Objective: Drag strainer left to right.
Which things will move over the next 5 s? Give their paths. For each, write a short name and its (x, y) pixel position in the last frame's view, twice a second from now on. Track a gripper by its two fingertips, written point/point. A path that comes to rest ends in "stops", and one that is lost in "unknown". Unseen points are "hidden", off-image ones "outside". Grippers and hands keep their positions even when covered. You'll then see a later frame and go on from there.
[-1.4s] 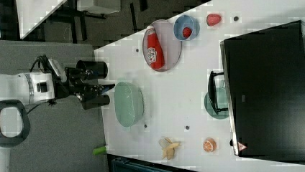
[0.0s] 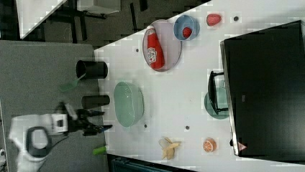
green oval strainer: (129, 104) (129, 104) (129, 104) (131, 105) (133, 105) (136, 106) (141, 106) (151, 103) (162, 101) (170, 100) (179, 100)
black robot gripper: (104, 113)/(112, 126) (112, 110)/(118, 124) (123, 107)/(126, 122) (129, 104)/(131, 121) (134, 101)/(136, 119) (140, 98)/(142, 118) (146, 95)/(148, 116) (157, 92)/(158, 114) (169, 89)/(170, 112) (178, 87)/(180, 110) (188, 85)/(190, 108)

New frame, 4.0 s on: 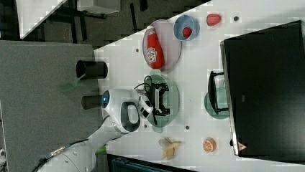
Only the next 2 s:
green oval strainer: (162, 101) (170, 100) (179, 100) (184, 99) (183, 98)
black robot gripper: (169, 89)/(170, 112) (178, 87)/(180, 110) (188, 85)/(190, 108) (194, 86)/(197, 109) (196, 90)/(199, 111)

